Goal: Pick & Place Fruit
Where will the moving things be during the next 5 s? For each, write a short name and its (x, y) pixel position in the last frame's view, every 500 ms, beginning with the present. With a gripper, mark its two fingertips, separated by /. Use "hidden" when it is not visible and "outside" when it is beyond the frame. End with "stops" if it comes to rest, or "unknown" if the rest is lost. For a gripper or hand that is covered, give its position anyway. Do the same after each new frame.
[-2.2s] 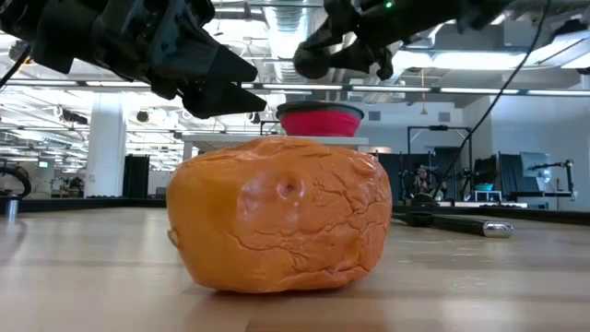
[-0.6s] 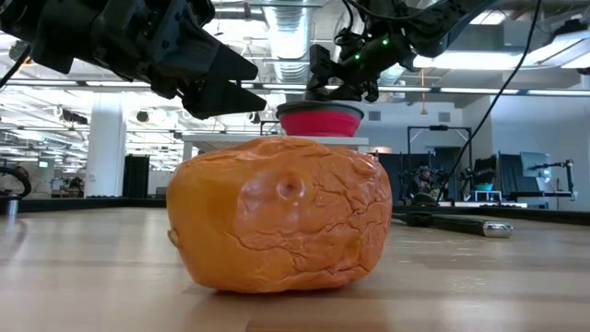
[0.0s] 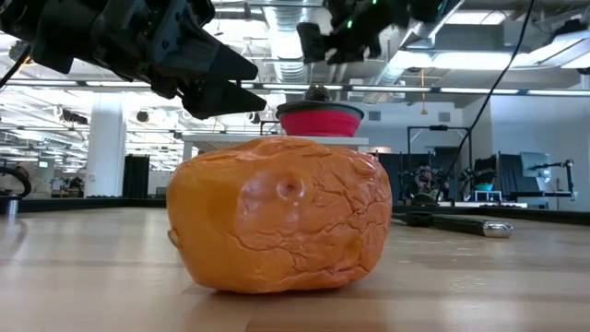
wrinkled orange fruit: (278, 215) (278, 215) (278, 215) (279, 212) (281, 206) (337, 53) (355, 51) (354, 91) (349, 102) stops
robot's left gripper: (266, 105)/(257, 77) (259, 116)/(249, 88) (258, 116)/(250, 90) (259, 114)/(251, 87) (259, 113)/(252, 84) stops
robot's right gripper: (304, 62)/(326, 64) outside outside/(340, 78) (370, 200)/(281, 201) (322, 199)/(286, 214) (359, 27)/(346, 52) (359, 53)/(375, 59) (348, 91)/(363, 100) (341, 100)/(357, 109) (337, 97)/(355, 107) (333, 89)/(354, 103)

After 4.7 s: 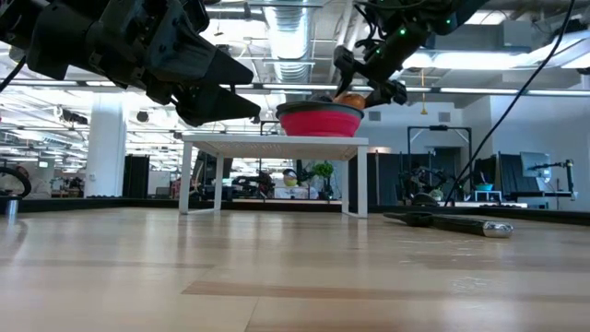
black utensil with silver end: (448, 224) (448, 224) (448, 224) (448, 224) (448, 224) (448, 224) (448, 224) (446, 224) (440, 223) (405, 225) (351, 230)
robot's left gripper: (260, 111)/(253, 82) (260, 110)/(253, 81) (260, 110)/(253, 81) (261, 109)/(254, 79) (261, 109)/(254, 79) (259, 107)/(250, 76) (263, 111)/(258, 83) (262, 112)/(258, 82) (262, 112)/(258, 82) outside outside
robot's right gripper: (335, 95)/(356, 107) (333, 89)/(354, 102) (341, 66)/(360, 80) (343, 82)/(358, 93) (338, 70)/(349, 79) (369, 70)/(376, 77) (455, 176)/(466, 188) (444, 233)/(456, 228) (457, 245)/(463, 243) (403, 184)/(408, 190) (356, 33)/(357, 42)

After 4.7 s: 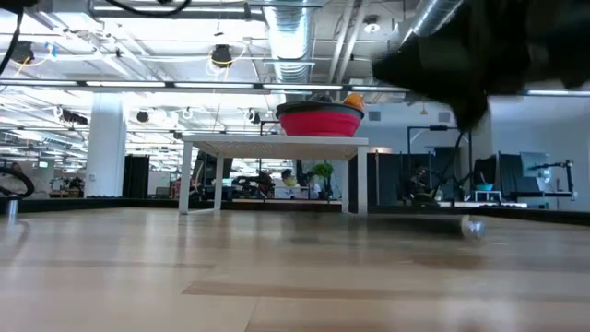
black utensil with silver end: (383, 226) (329, 233) (275, 240) (271, 239) (275, 233) (364, 217) hidden hidden hidden hidden hidden
robot's right gripper: (374, 85)/(375, 94) (347, 53)/(349, 61) (329, 146)/(323, 157) (364, 275)/(348, 255) (390, 292)/(387, 287) (390, 256)/(385, 254) outside outside outside outside outside

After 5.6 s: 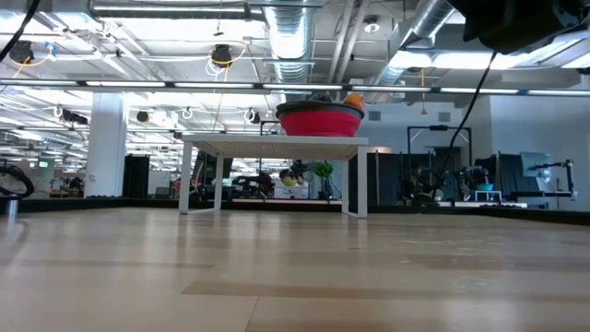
black utensil with silver end: hidden hidden (234, 65) (237, 88) (240, 123) (231, 131) stops
robot's left gripper: outside outside (261, 25)/(261, 19) (241, 94)/(244, 90) (251, 125)/(255, 120) (251, 136)/(255, 133) (248, 137)/(251, 134) (245, 143)/(250, 139) (242, 143)/(253, 135) (242, 117)/(252, 106) (219, 97)/(221, 92)
robot's right gripper: outside outside (277, 3)/(270, 31) outside outside/(271, 10) outside/(273, 5) outside/(273, 5) outside/(273, 5) outside/(273, 5) outside/(273, 4) outside/(284, 6)

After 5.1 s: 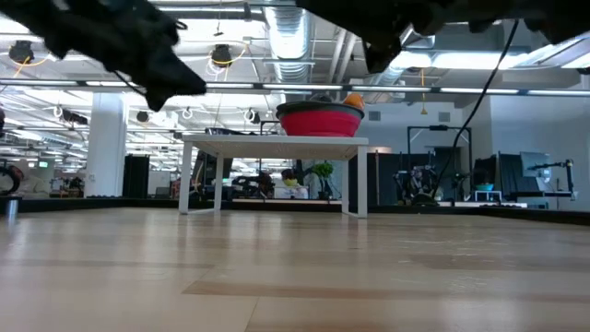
robot's left gripper: (209, 94)/(210, 90) (155, 36)/(154, 36) (142, 32)/(142, 32) (153, 58)/(153, 58) (160, 74)/(160, 74) (155, 86)/(155, 86) (158, 77)/(158, 76) (160, 83)/(160, 83) (158, 79)/(158, 79) (158, 86)/(158, 85) (160, 96)/(160, 96)
robot's right gripper: outside outside/(305, 12) outside/(305, 15) outside/(305, 16) (301, 7)/(299, 27) outside/(307, 13) outside/(301, 21) outside/(301, 21) outside/(303, 18) outside/(301, 21) (292, 23)/(293, 41)

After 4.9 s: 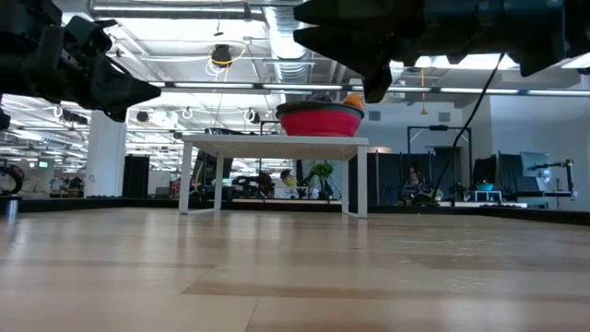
robot's left gripper: (160, 94)/(160, 94) (161, 101)/(161, 101) (162, 100)/(162, 99) (162, 98)/(162, 98) (162, 97)/(162, 97) (162, 96)/(162, 95) (163, 95)/(163, 94) (163, 93)/(163, 93) (163, 92)/(163, 92) (160, 80)/(160, 80) (153, 79)/(152, 79)
robot's right gripper: (295, 17)/(295, 36) (290, 34)/(292, 48) (327, 10)/(327, 20) (370, 0)/(369, 11) (424, 62)/(420, 70) (456, 79)/(451, 86) (468, 80)/(461, 87) stops

